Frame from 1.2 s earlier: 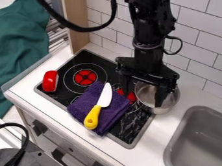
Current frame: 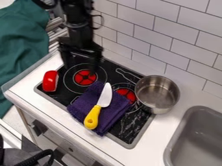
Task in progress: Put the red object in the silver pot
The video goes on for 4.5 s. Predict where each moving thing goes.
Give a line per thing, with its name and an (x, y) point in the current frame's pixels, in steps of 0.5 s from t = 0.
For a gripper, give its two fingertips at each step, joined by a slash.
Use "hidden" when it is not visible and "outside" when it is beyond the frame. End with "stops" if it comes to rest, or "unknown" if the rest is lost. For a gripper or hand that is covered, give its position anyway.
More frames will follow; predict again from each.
red and white toy sushi: (51, 81) (51, 81) (52, 82) (52, 83) (51, 84) (83, 62) (134, 58) (154, 76) (156, 88) (157, 98)
black robot gripper: (68, 68)/(93, 74) (53, 71)/(75, 76) (45, 83)/(66, 87) (42, 89)/(61, 93) (43, 90)/(59, 94) (74, 67)/(92, 72) (125, 63)/(143, 70) (143, 80)/(162, 88) (142, 90)/(164, 100) (142, 97)/(166, 108)

